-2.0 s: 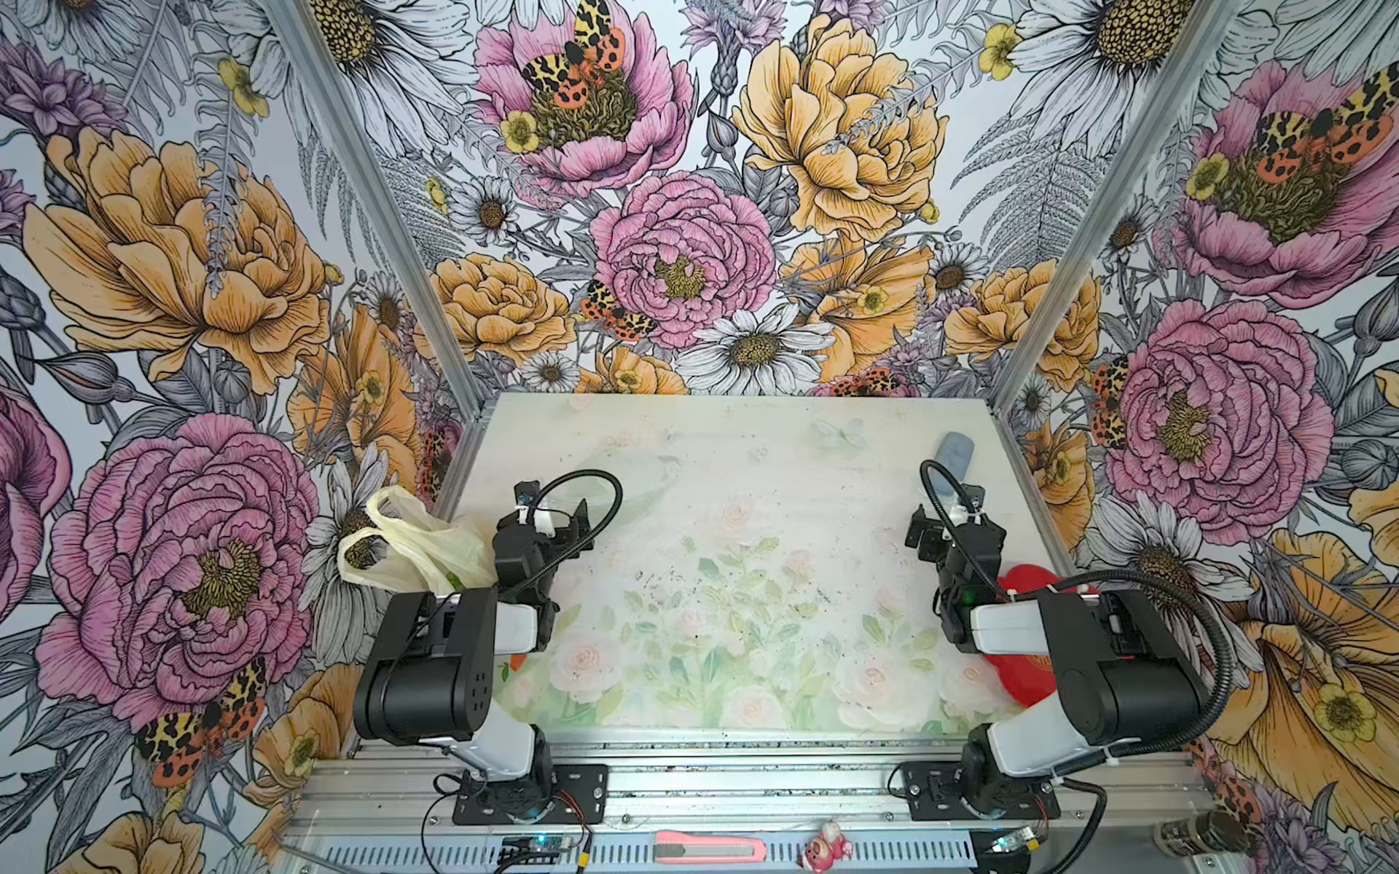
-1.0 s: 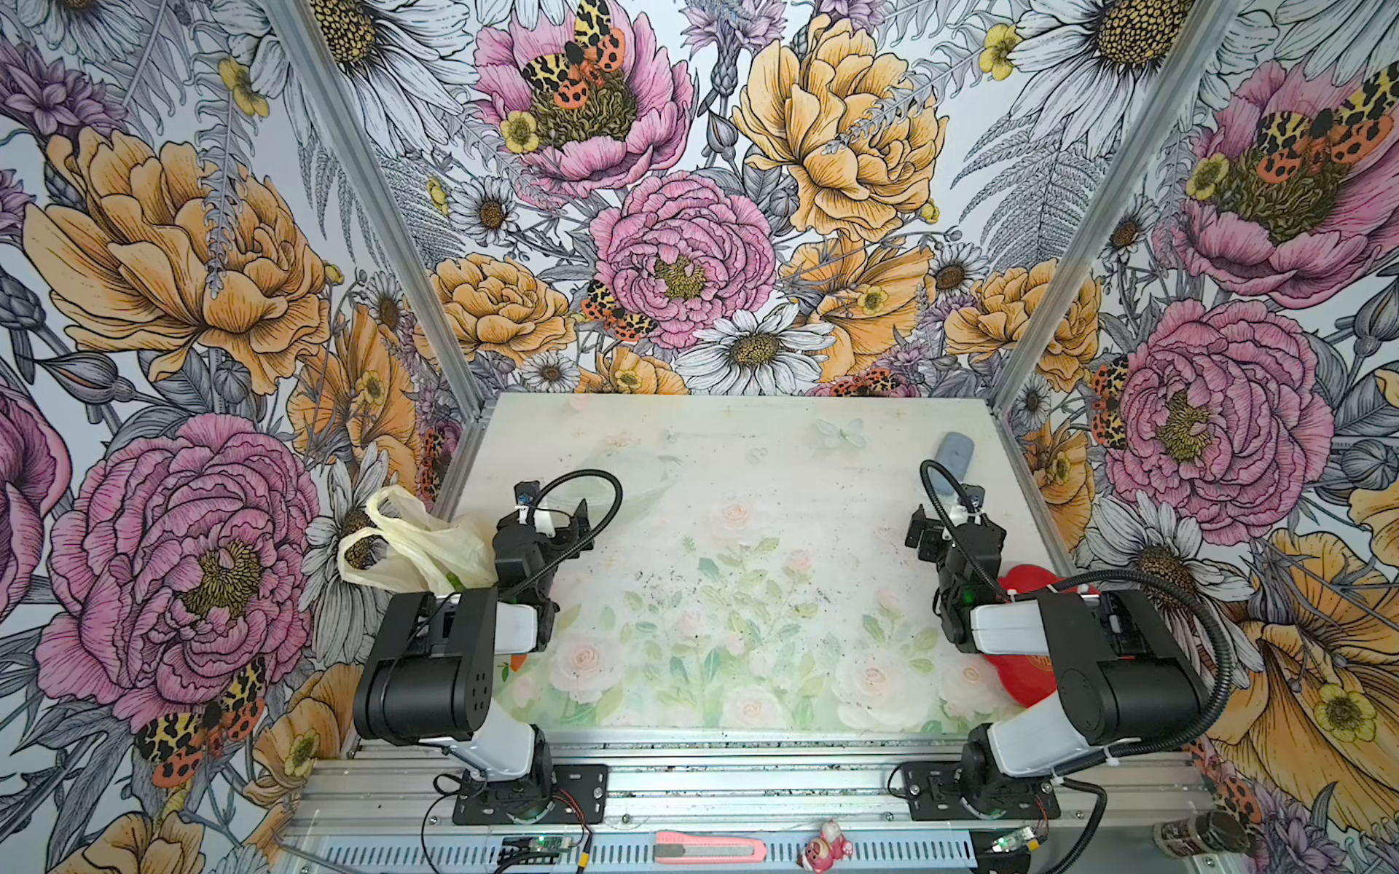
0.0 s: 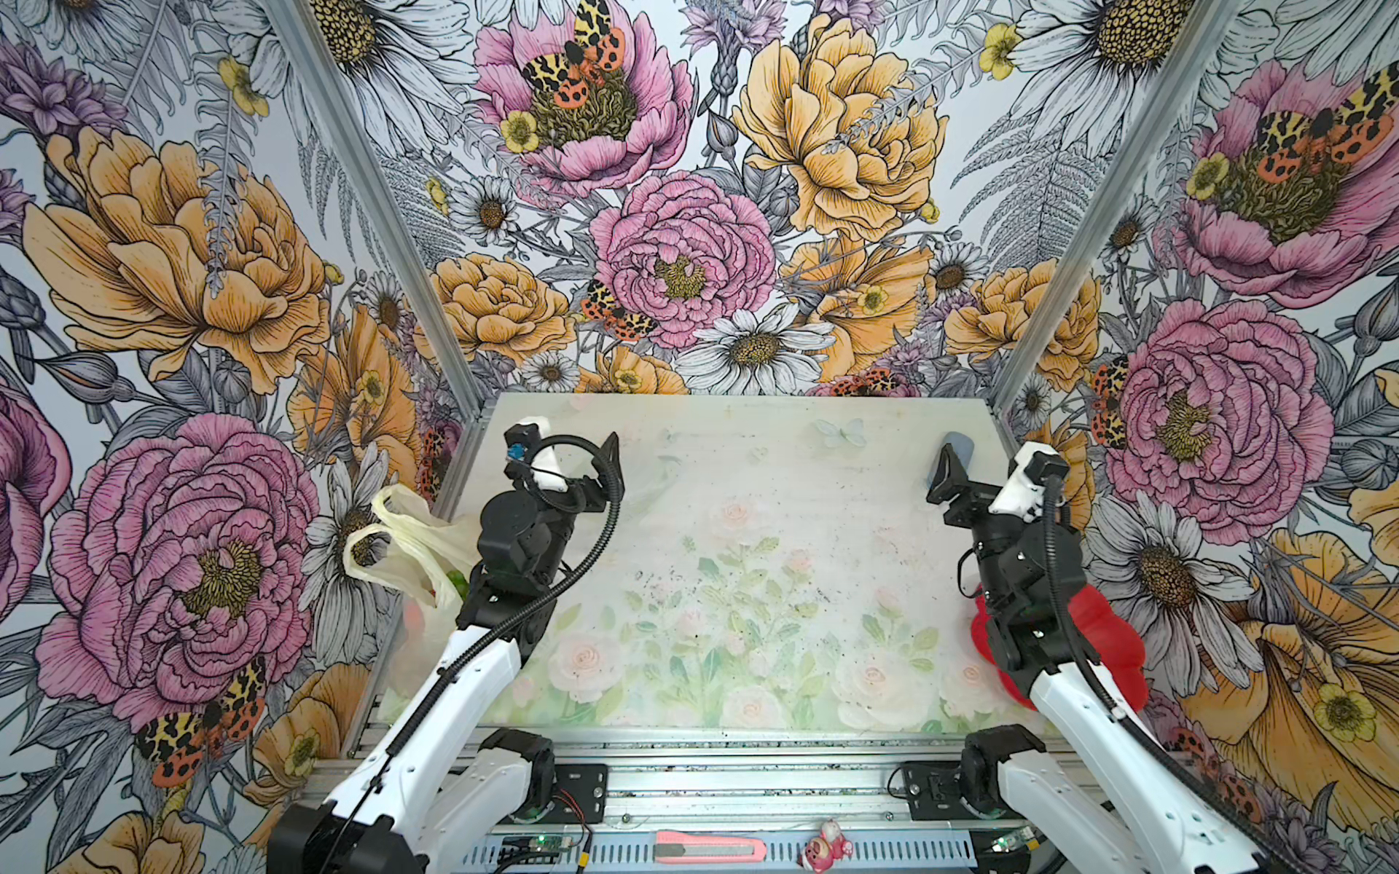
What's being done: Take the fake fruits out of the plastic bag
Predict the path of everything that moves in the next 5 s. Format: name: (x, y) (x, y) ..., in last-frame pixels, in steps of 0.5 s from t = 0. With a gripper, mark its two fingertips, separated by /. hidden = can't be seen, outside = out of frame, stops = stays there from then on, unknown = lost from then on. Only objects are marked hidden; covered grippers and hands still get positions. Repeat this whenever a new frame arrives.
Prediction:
pale yellow plastic bag: (452, 594) (452, 594) (452, 594) (457, 597) (470, 604) (504, 581) (600, 560) (710, 542) stops
green grapes: (459, 588) hidden (459, 588) hidden hidden hidden hidden hidden hidden (730, 520) (732, 520)
robot's left gripper: (555, 438)/(616, 437) (558, 462)/(616, 447) (469, 523)/(534, 474) (349, 559)/(402, 484) (368, 542)/(398, 499) (493, 473)/(495, 472) (676, 416)/(678, 415) (773, 450)/(775, 450) (728, 478)/(774, 493) (671, 493)/(726, 506) (669, 496)/(724, 507)
robot's right gripper: (947, 448)/(1011, 461) (935, 478)/(982, 492) (922, 484)/(966, 500) (914, 488)/(955, 504) (913, 489)/(953, 504) (913, 491)/(951, 506) (888, 498)/(927, 509) (869, 502)/(909, 510) (834, 499)/(876, 497) (756, 524)/(802, 498) (757, 489)/(786, 481)

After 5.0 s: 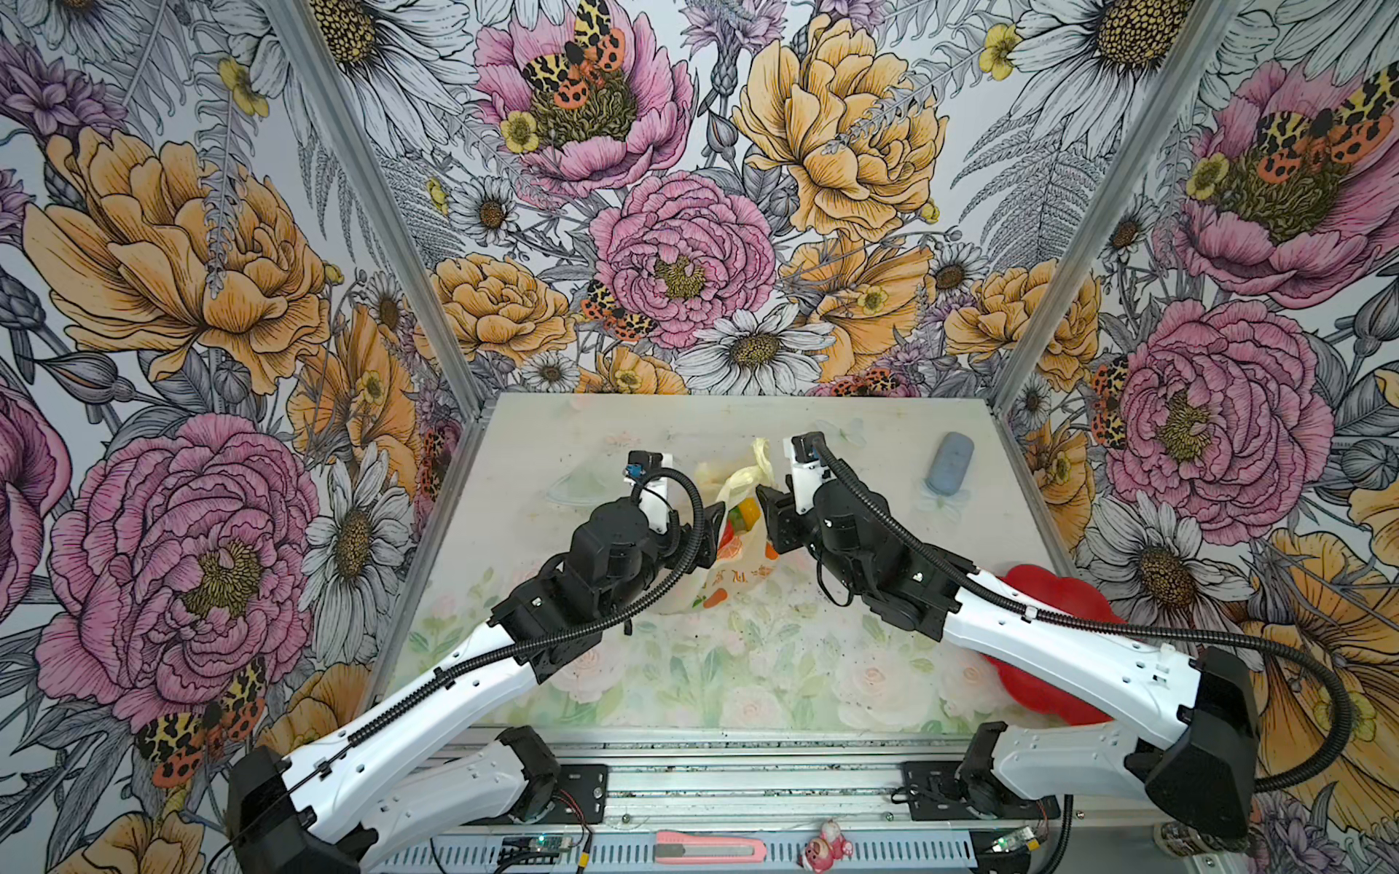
pale yellow plastic bag: (715, 540) (717, 540) (722, 537) (727, 536) (732, 539) (732, 553) stops
yellow banana: (750, 511) hidden hidden (750, 504) (761, 504) (770, 525) stops
robot's left gripper: (669, 496)/(724, 507) (698, 491)/(751, 502) (707, 491)/(768, 511) (711, 500)/(750, 510) (634, 478)/(636, 478) (611, 550)/(623, 544) (599, 509)/(651, 496) (672, 492)/(730, 494) (629, 524)/(685, 524) (664, 568)/(701, 564) (652, 527)/(653, 526)
robot's right gripper: (757, 489)/(786, 481) (775, 483)/(776, 482) (780, 479)/(782, 478) (793, 477)/(794, 477) (845, 480)/(847, 480) (841, 533)/(842, 534) (832, 526)/(833, 526) (827, 523)/(828, 524) (830, 520)/(831, 520) (835, 518)/(837, 518) (861, 529)/(862, 529)

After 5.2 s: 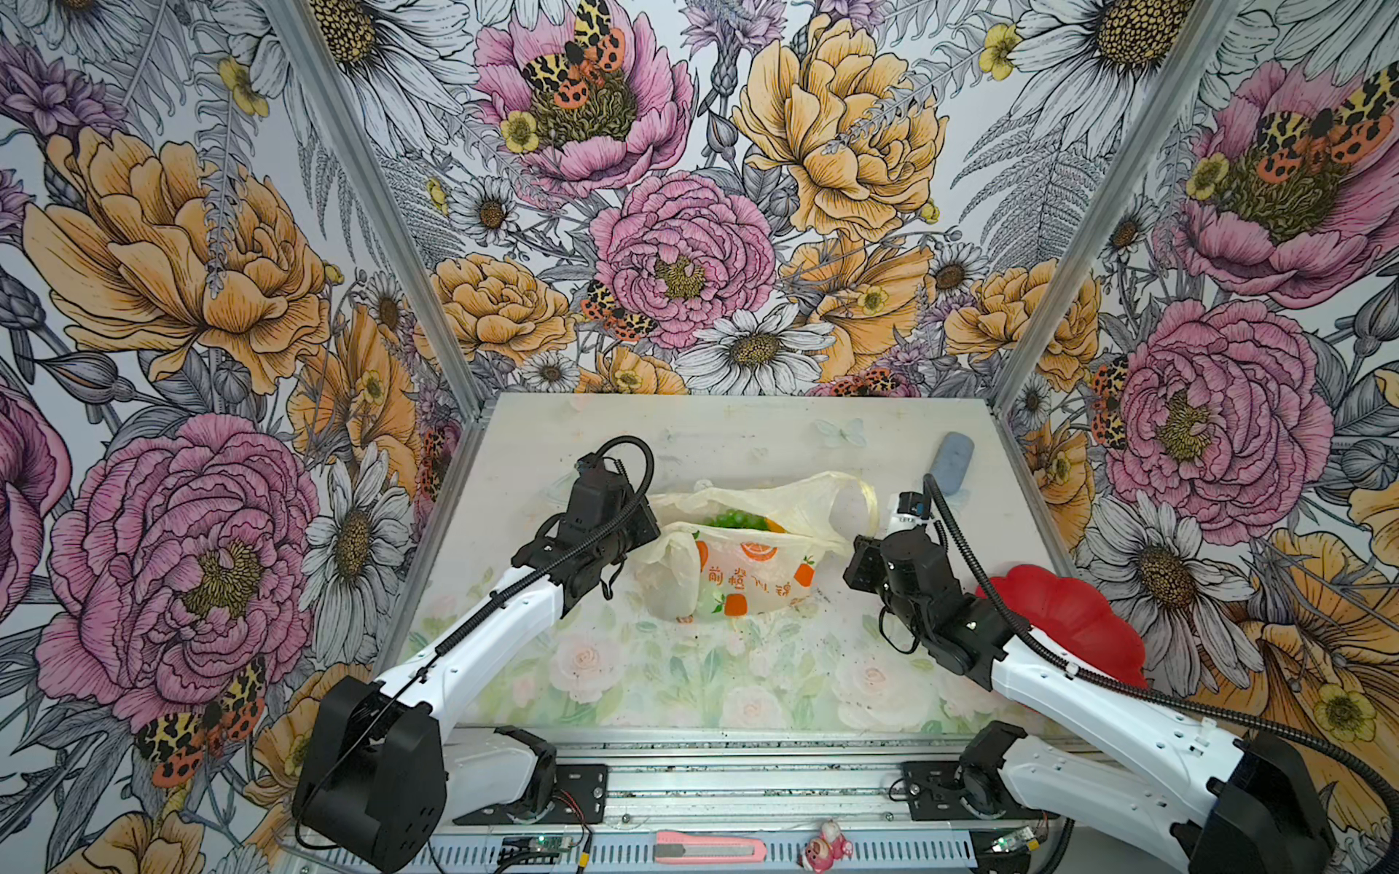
robot's left gripper: (649, 513)/(650, 513) (676, 507)/(677, 507) (676, 509)/(677, 509) (675, 512)/(677, 512) (662, 503)/(663, 503) (665, 482)/(688, 482) (644, 514)/(692, 511) (643, 568)/(673, 563) (669, 569)/(677, 568) (699, 550)/(706, 549) (706, 552)/(716, 552)
robot's right gripper: (857, 540)/(858, 540) (866, 488)/(915, 488) (778, 500)/(829, 481) (779, 521)/(815, 499) (821, 493)/(822, 493) (823, 495)/(824, 495) (816, 499)/(817, 499) (841, 490)/(842, 491) (825, 484)/(833, 486) (829, 483)/(879, 489) (807, 515)/(853, 520)

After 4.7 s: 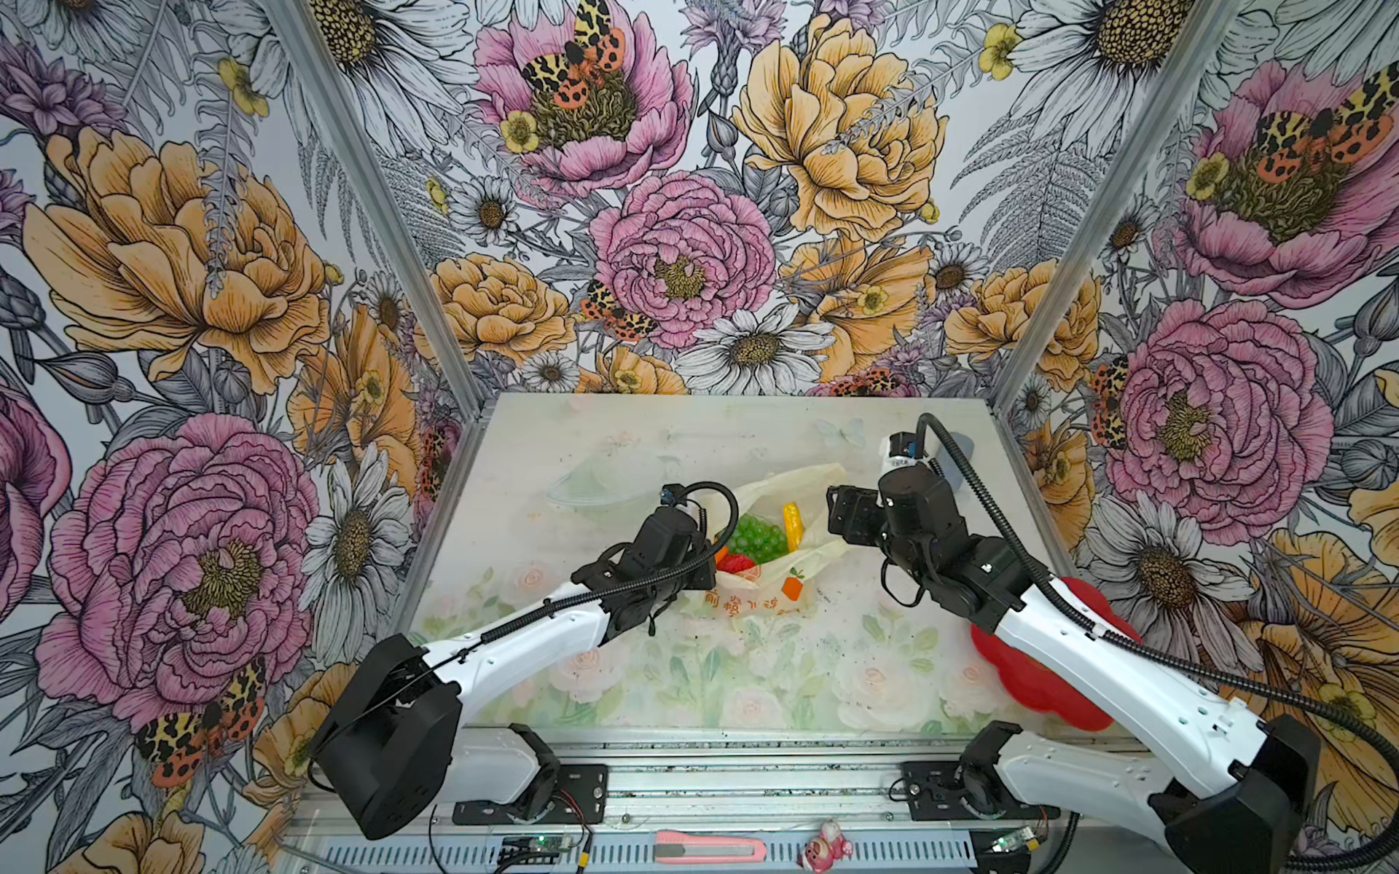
robot's left gripper: (706, 551)/(714, 551) (705, 552)/(717, 552) (706, 556)/(719, 555) (683, 558)/(693, 556) (649, 540)/(656, 536) (663, 525)/(691, 514) (667, 569)/(708, 554) (649, 590)/(650, 590) (664, 552)/(665, 551) stops
robot's right gripper: (830, 491)/(878, 498) (809, 540)/(855, 545) (783, 557)/(824, 562) (802, 542)/(803, 542) (826, 545)/(827, 546) (818, 559)/(819, 559) (816, 562)/(817, 562) (830, 537)/(831, 538) (816, 535)/(857, 528) (797, 498)/(833, 484) (790, 466)/(791, 466)

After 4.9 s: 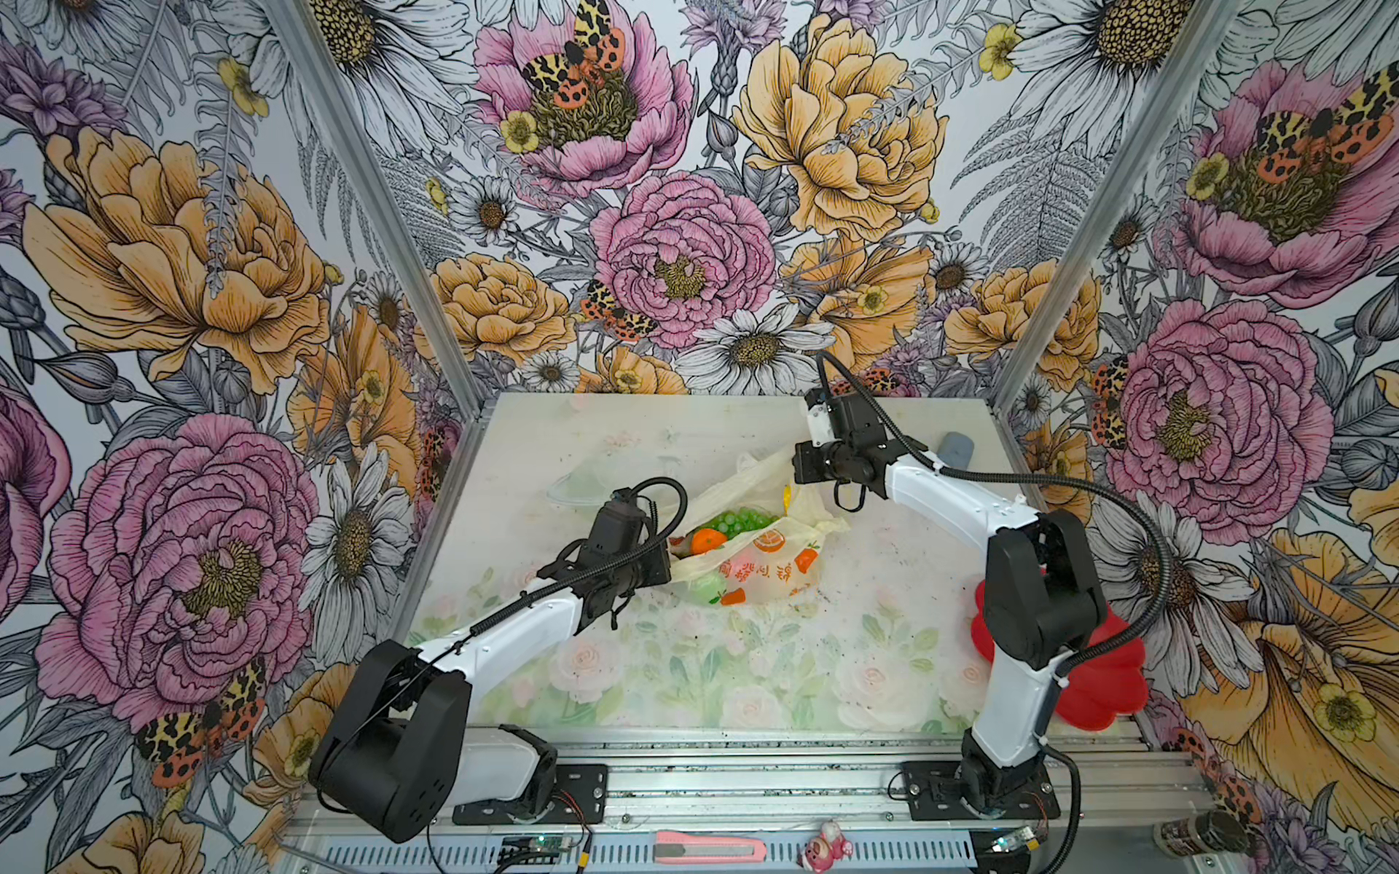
yellow banana: (787, 503) (781, 506) hidden (783, 516) (786, 519) (790, 522) (794, 526) (796, 528) (796, 531) (786, 524) (766, 505)
robot's left gripper: (662, 556)/(664, 555) (674, 560)/(675, 560) (691, 562)/(692, 561) (686, 559)/(687, 558) (665, 554)/(666, 554) (645, 560)/(656, 553) (627, 555)/(677, 552) (654, 502)/(683, 508) (647, 504)/(649, 504) (627, 528)/(662, 519) (655, 565)/(684, 557)
robot's right gripper: (792, 462)/(793, 462) (782, 492)/(787, 492) (772, 481)/(826, 477) (780, 533)/(826, 529) (819, 542)/(823, 542) (828, 547)/(829, 548) (831, 542)/(832, 542) (830, 543)/(831, 544) (827, 551)/(829, 551) (807, 522)/(809, 522) (794, 511)/(796, 511)

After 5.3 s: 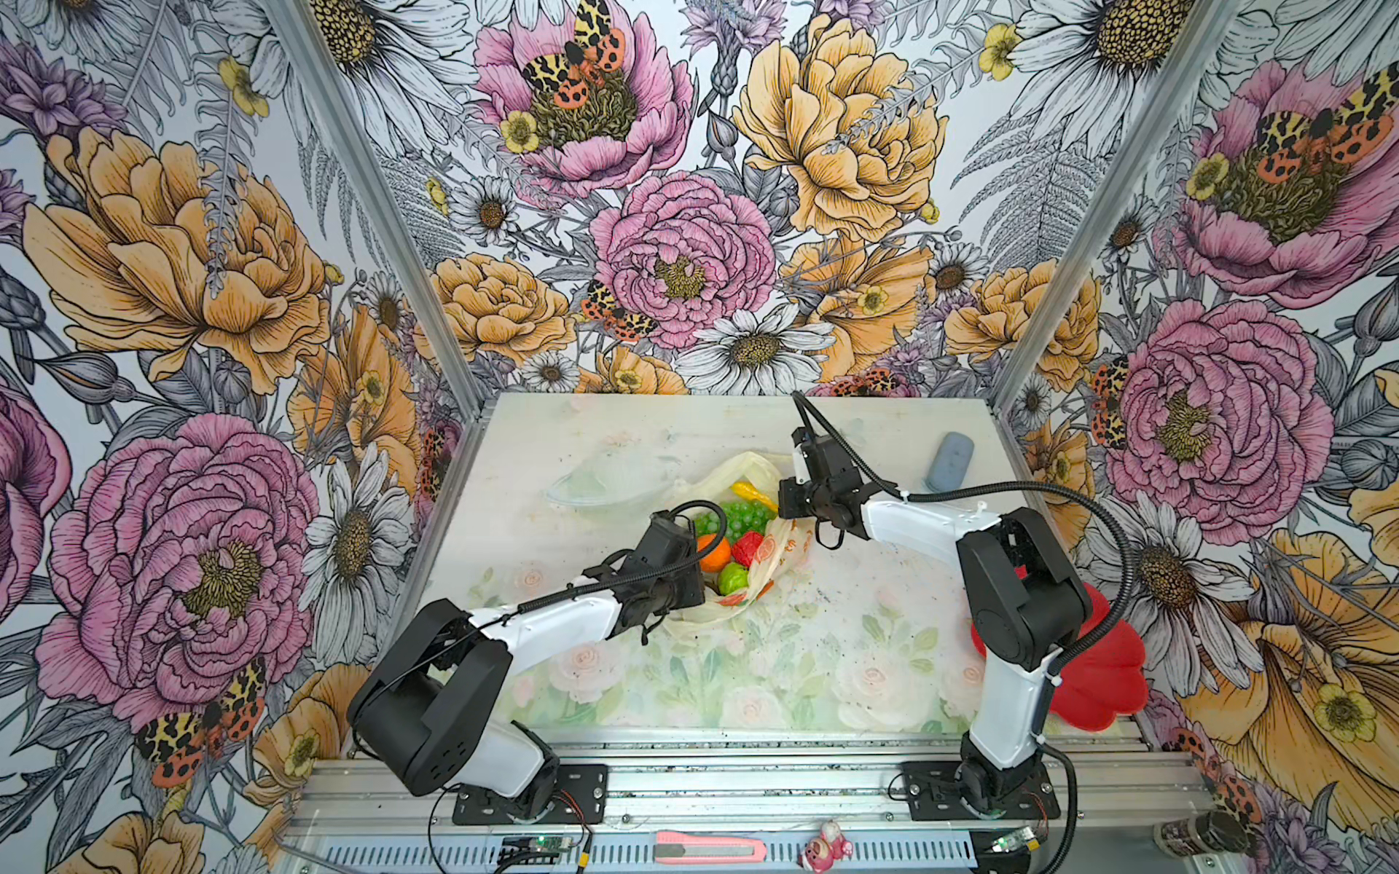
pale yellow plastic bag: (732, 538) (743, 540) (743, 540) (755, 540) (752, 535) (694, 521) (668, 513) (672, 516) stops
green grapes: (737, 518) (741, 518) (741, 518) (751, 522) (750, 520) (695, 496) (665, 488) stops
yellow banana: (756, 496) (756, 496) (760, 496) (785, 510) (783, 507) (730, 485) (700, 477) stops
red apple: (748, 548) (754, 548) (756, 548) (765, 546) (765, 542) (709, 520) (676, 514) stops
orange fruit: (713, 551) (728, 555) (730, 557) (738, 565) (739, 559) (673, 538) (641, 535) stops
green apple: (732, 579) (754, 577) (758, 577) (765, 581) (772, 577) (710, 551) (676, 545) (679, 544) (691, 542) stops
cream pear: hidden hidden (778, 520) (788, 524) (787, 520) (732, 496) (697, 488) stops
robot's left gripper: (689, 584)/(702, 582) (728, 599)/(732, 599) (736, 593)/(738, 593) (747, 609)/(748, 609) (742, 607)/(743, 606) (671, 594)/(672, 594) (638, 589)/(639, 589) (647, 579)/(649, 578) (653, 587)/(654, 587) stops
robot's right gripper: (783, 493)/(784, 493) (778, 477)/(823, 475) (786, 518)/(820, 515) (838, 548)/(843, 548) (835, 549)/(836, 549) (768, 528)/(770, 528) (725, 511)/(735, 511) (767, 497)/(802, 498) (909, 520)/(957, 535) (959, 588)/(1013, 624) (931, 585)/(980, 620)

